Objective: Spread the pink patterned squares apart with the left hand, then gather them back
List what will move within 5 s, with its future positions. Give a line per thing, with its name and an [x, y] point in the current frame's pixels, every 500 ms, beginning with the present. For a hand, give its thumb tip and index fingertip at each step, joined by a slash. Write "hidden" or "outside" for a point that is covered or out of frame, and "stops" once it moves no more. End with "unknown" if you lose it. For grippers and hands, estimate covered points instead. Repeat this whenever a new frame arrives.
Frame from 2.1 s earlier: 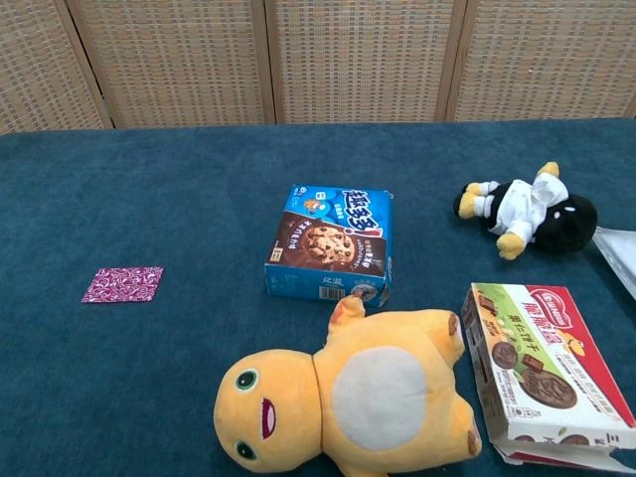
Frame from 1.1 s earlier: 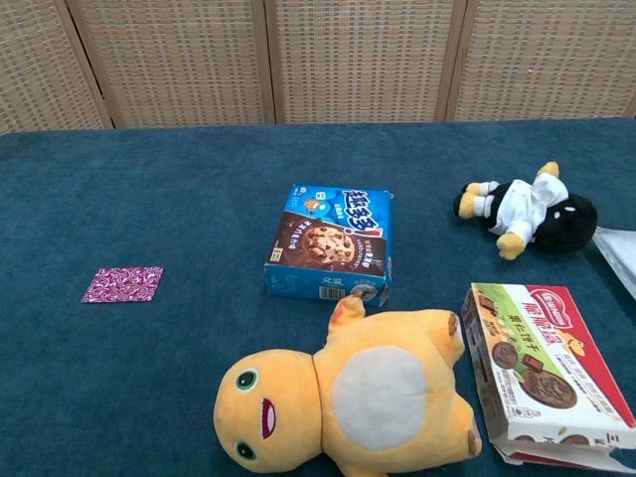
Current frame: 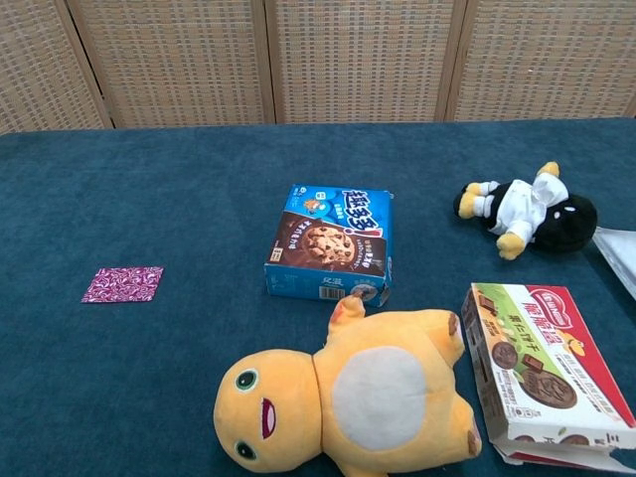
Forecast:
pink patterned square: [123, 284] [123, 284] [123, 284] [123, 284] [123, 284] [123, 284] [123, 283] [121, 280] [99, 279] [64, 280] [36, 282]
five-fingered robot hand: outside [0, 204]/[22, 175] [0, 214]/[55, 193] [3, 223]/[73, 203] [25, 245]/[93, 225] [46, 275]/[109, 253] [64, 302]/[121, 279] [69, 303]/[123, 279] [33, 303]/[88, 278] [0, 307]/[48, 280] [0, 294]/[26, 266]

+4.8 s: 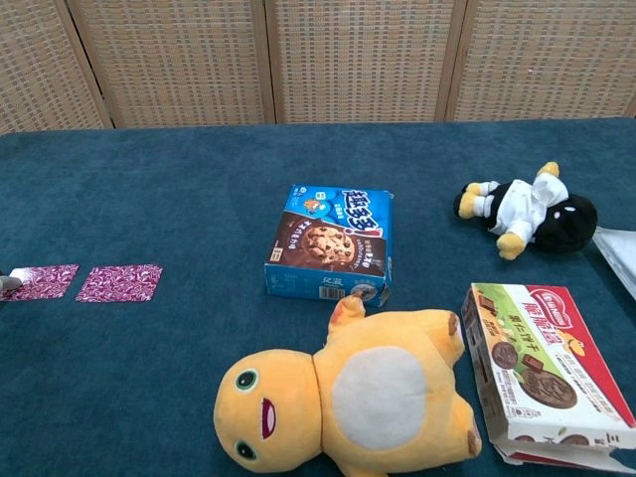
pink patterned square: [116, 283] [116, 283] [116, 283] [116, 283] [116, 283] [114, 285] [101, 297] [103, 314] [101, 331] [93, 338] [88, 343]
five-fingered robot hand: [0, 311]/[20, 283] [0, 268]/[35, 240] [56, 291]/[109, 265] [61, 294]/[117, 270] [60, 303]/[115, 279] [54, 312]/[110, 285] [45, 329]/[106, 299] [36, 348]/[104, 314] [22, 370]/[97, 330] [11, 380]/[91, 338] [11, 359]/[90, 320]

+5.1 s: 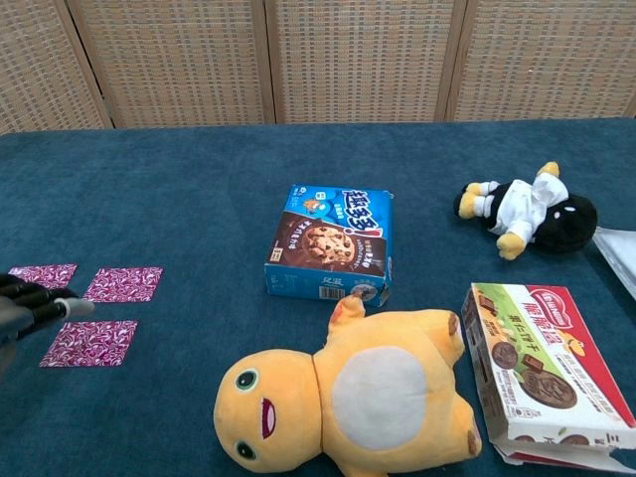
five-fingered robot hand: [14, 346]/[92, 308] [13, 260]/[70, 172] [48, 251]/[82, 196] [80, 268]/[109, 220] [100, 291]/[125, 242] [99, 300]/[126, 255] [99, 301]/[126, 258] [99, 303]/[127, 261] [100, 305]/[127, 265] stops

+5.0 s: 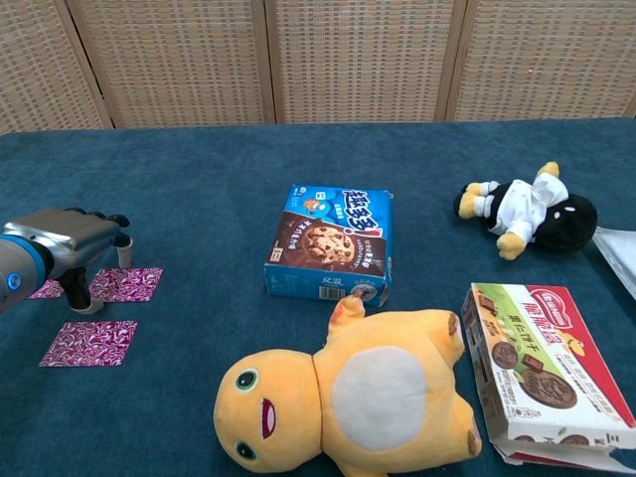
pink patterned square: [122, 284] [122, 285] [121, 280] [105, 259] [60, 259] [33, 271] [21, 270] [28, 274] [33, 281] stops
five-fingered robot hand: [101, 303]/[125, 267] [100, 303]/[123, 268] [99, 297]/[121, 263] [80, 276]/[105, 243] [33, 276]/[62, 242] [7, 290]/[33, 254] [0, 289]/[21, 253] [0, 293]/[25, 256] [5, 297]/[29, 253] [24, 295]/[54, 247] [55, 320]/[87, 262]

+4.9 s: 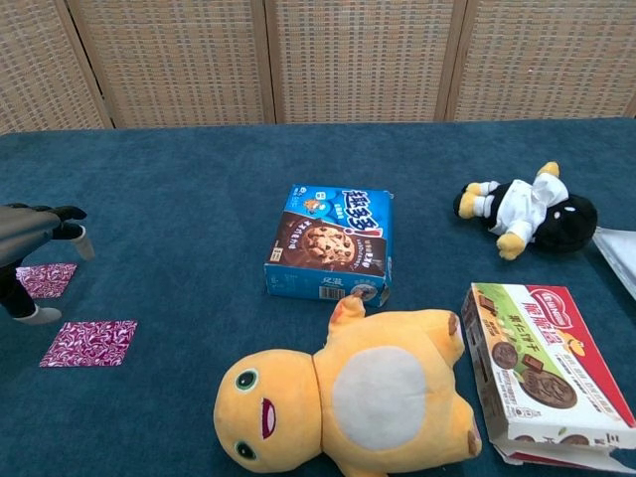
pink patterned square: [88, 343] [88, 343] [88, 343] [88, 343] [88, 343] [89, 343] [90, 344] [90, 345] [94, 342] [83, 319] [48, 277]
five-fingered robot hand: [59, 314]/[90, 258] [44, 336]/[78, 270] [36, 364]/[69, 300] [50, 370]/[81, 308] [58, 374]/[86, 316] [64, 373]/[89, 320] [65, 370]/[89, 322] [66, 370]/[90, 323] [69, 365]/[91, 320] [58, 342]/[80, 298] [19, 300]/[43, 257]

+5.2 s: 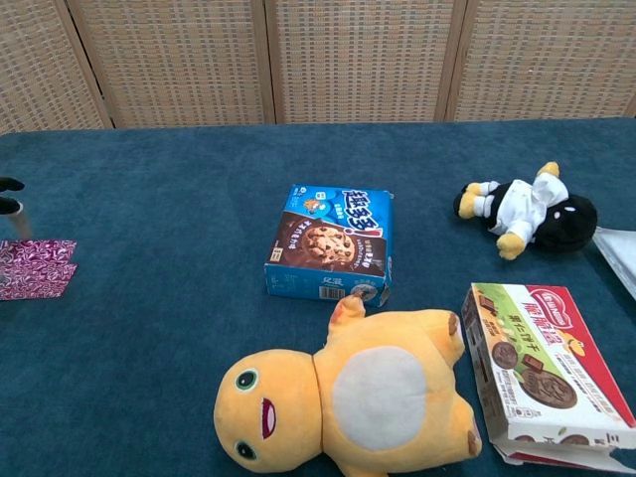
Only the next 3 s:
pink patterned square: [32, 258] [4, 258] [10, 269] [7, 275] [10, 276] [15, 281] [15, 281]
five-fingered robot hand: [0, 281]/[26, 238] [0, 281]/[0, 238] [0, 292]/[5, 250] [0, 298]/[3, 257] [0, 296]/[5, 250] [0, 279]/[7, 215] [0, 253]/[5, 174]

